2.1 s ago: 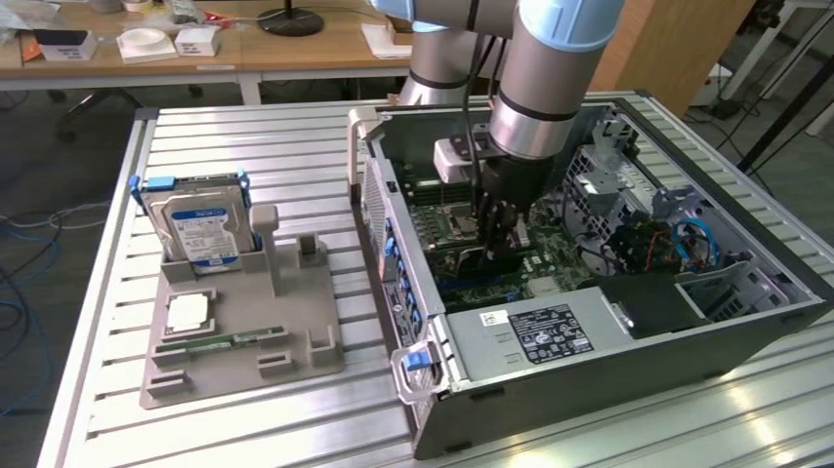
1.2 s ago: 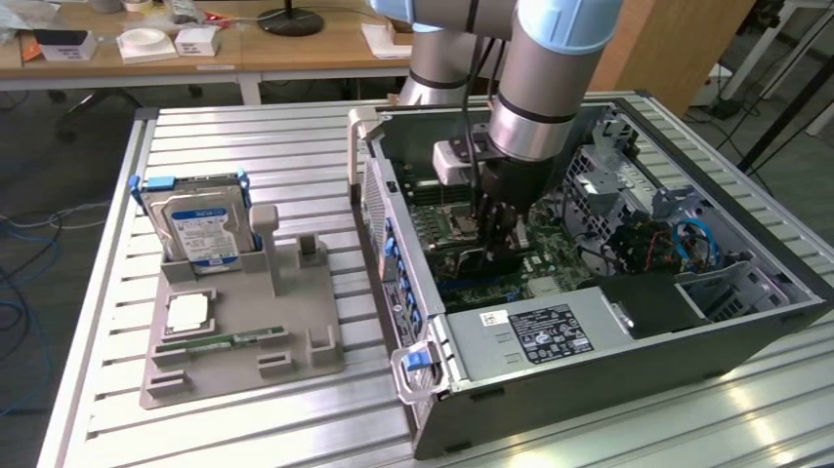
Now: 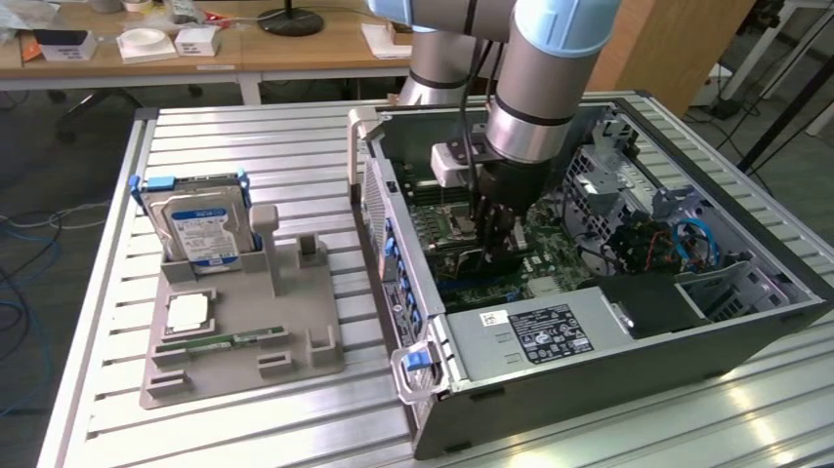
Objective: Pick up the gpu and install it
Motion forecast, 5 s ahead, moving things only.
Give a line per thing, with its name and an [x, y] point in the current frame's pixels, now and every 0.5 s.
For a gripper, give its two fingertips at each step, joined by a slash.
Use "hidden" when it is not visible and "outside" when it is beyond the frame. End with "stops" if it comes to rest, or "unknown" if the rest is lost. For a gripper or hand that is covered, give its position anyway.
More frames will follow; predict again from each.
gripper: [474, 255]/[479, 265] [474, 255]/[479, 265] [474, 255]/[478, 265] [474, 255]/[478, 265] [474, 255]/[478, 265] [474, 255]/[478, 265] [473, 253]/[479, 267] [471, 247]/[482, 271] [472, 244]/[483, 268] [473, 240]/[484, 265] [475, 235]/[486, 259]

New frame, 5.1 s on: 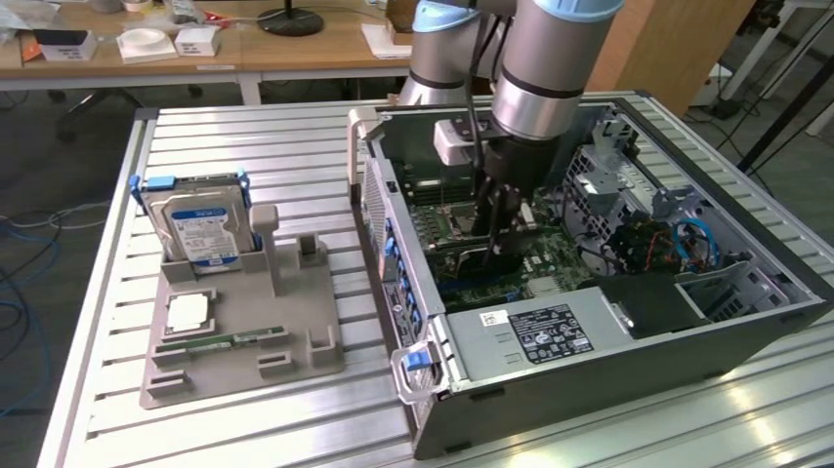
gripper: [475, 233]/[487, 258] [476, 229]/[487, 253] [476, 230]/[487, 252] [478, 236]/[484, 247] stops

